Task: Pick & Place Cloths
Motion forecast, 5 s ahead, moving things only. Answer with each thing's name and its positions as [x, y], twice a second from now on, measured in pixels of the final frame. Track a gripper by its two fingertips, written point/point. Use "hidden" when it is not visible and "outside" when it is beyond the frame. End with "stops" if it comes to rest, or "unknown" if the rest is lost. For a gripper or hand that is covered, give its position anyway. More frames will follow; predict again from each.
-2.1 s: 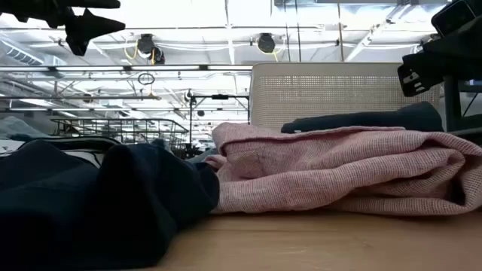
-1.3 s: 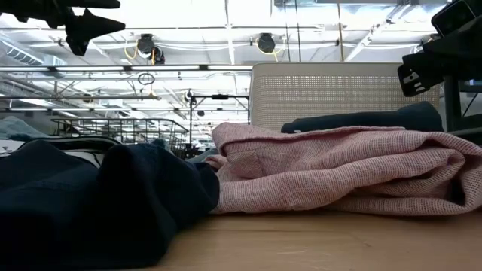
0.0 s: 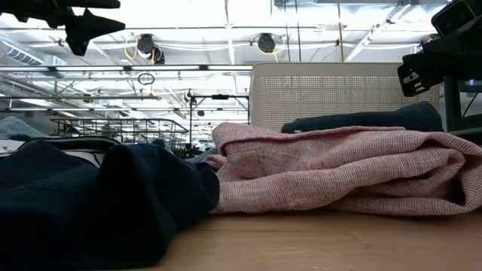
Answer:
robot's right gripper: [421, 48]/[404, 58] [421, 48]/[404, 58] [421, 48]/[404, 58] [409, 53]/[395, 62] [404, 57]/[391, 64] [404, 55]/[391, 65] [402, 49]/[391, 61] [402, 49]/[391, 62] [417, 19]/[399, 31] [389, 14]/[373, 25] [348, 36]/[338, 45]

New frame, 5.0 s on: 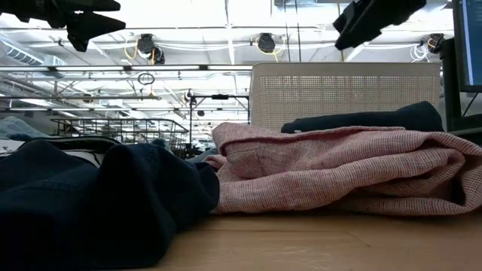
dark navy folded cloth: [363, 121] [363, 121] [363, 121] [363, 121] [363, 121] [363, 121] [363, 122] [363, 124] [363, 126] [362, 126] [338, 88]
robot's right gripper: [348, 36]/[338, 45] [353, 38]/[339, 45] [353, 37]/[340, 46] [353, 36]/[340, 45] [347, 28]/[335, 38] [349, 37]/[337, 48] [387, 87]/[358, 94] [387, 120]/[356, 118] [389, 141]/[360, 136] [379, 141]/[369, 140] [361, 106]/[361, 106]

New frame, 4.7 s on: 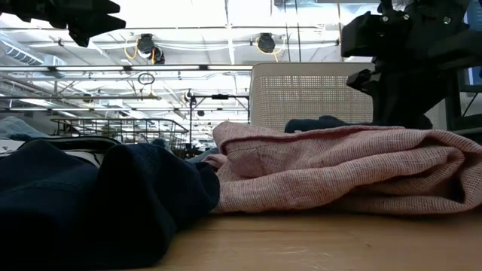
dark navy folded cloth: [361, 126] [323, 64] [300, 26] hidden hidden [230, 15] [229, 29] [233, 40] [236, 43] [238, 46] [235, 55]
robot's left gripper: [127, 24]/[120, 9] [128, 15]/outside outside outside outside outside outside outside outside [237, 7]/[232, 7] [237, 25]/[235, 24]
robot's right gripper: [375, 140]/[373, 140] [340, 47]/[339, 48] outside outside outside outside outside outside stops

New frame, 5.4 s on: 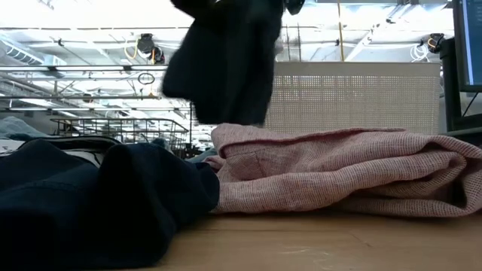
dark navy folded cloth: [224, 62] [178, 51] [146, 26] [137, 46] [134, 88] [130, 116] [133, 119] [141, 123] [132, 129] [124, 135] [118, 141]
robot's left gripper: [222, 37]/[221, 37] [183, 29]/[182, 29] [145, 4]/[145, 5] [131, 25]/[131, 26] [133, 76]/[133, 77] [121, 99]/[122, 99] [141, 101]/[142, 101] [130, 111]/[132, 111] [115, 125]/[117, 125] [115, 124]/[120, 125] [100, 123]/[115, 129]
robot's right gripper: outside outside/[272, 19] stops

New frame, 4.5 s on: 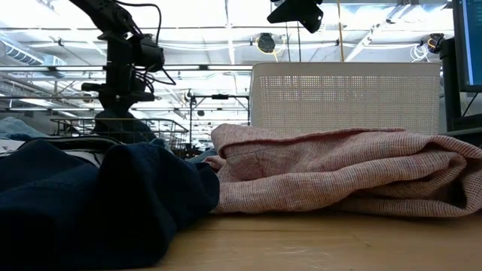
dark navy folded cloth: [124, 135] [118, 141] [113, 146] stops
robot's left gripper: [115, 124]/[120, 125] [100, 123]/[115, 129] [128, 102]/[141, 100] [158, 61]/[164, 56] [195, 11]/[195, 8] outside outside [192, 4]/[192, 3] [192, 8]/[190, 1] stops
robot's right gripper: outside/[272, 18] outside/[272, 18] outside/[272, 18] [302, 24]/[298, 40] outside/[352, 13] [431, 11]/[405, 34] outside outside outside outside outside

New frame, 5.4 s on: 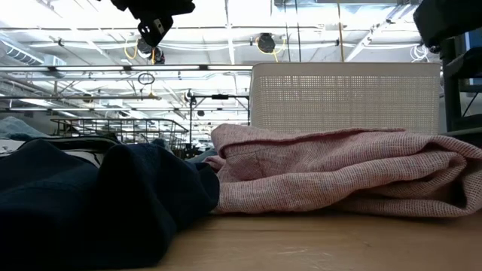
maroon cloth: hidden [456, 49] [361, 11] [319, 23] [280, 43] [277, 41] [274, 27] [270, 21] [265, 25] [261, 26] [283, 26]
robot's left gripper: [192, 9]/[190, 3] outside outside outside outside outside outside outside outside outside outside

